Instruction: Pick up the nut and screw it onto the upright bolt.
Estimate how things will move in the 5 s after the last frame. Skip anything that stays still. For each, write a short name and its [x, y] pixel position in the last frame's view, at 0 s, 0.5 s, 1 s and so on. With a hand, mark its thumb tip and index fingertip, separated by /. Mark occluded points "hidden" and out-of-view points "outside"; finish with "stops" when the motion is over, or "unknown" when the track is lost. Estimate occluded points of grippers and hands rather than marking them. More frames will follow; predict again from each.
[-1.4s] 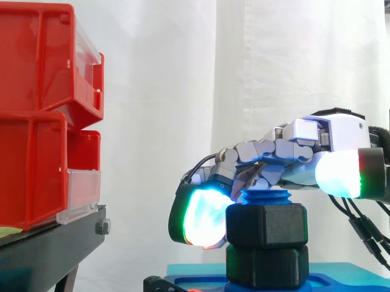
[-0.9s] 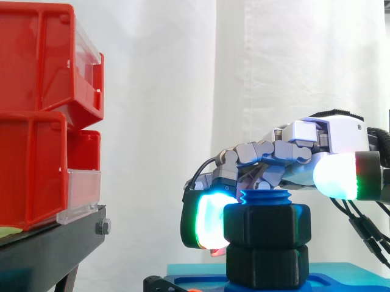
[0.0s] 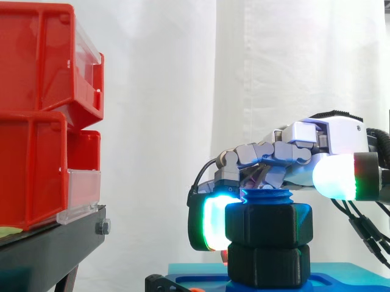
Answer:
robot hand: [317, 176]/[222, 243] [317, 177]/[223, 243] [317, 177]/[221, 243] [309, 131]/[211, 201] [321, 99]/[230, 171] [331, 69]/[246, 143] [369, 56]/[283, 125] [389, 28]/[299, 96] [389, 14]/[308, 104] [389, 9]/[316, 108] [389, 9]/[323, 109]

